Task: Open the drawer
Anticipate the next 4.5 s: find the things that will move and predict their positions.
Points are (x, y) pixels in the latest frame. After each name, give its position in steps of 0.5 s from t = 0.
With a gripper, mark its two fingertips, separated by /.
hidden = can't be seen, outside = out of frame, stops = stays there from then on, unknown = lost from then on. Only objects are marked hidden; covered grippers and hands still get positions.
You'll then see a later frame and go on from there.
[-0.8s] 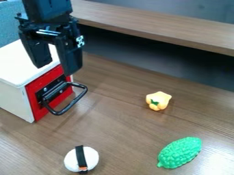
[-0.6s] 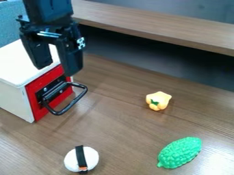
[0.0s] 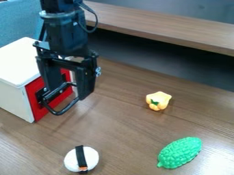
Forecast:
red-fronted wooden drawer: (31, 81) (31, 81) (31, 81) (31, 81) (31, 81) (31, 82) (43, 86) (59, 92) (69, 96) (69, 96)
black robot gripper: (56, 90)/(85, 98) (57, 92)/(82, 104) (58, 96)/(81, 111) (59, 100)/(80, 116) (59, 106)/(78, 122) (65, 112)/(83, 126) (83, 121)/(100, 133) (103, 129)/(119, 145) (109, 129)/(127, 145) (98, 117)/(121, 131)

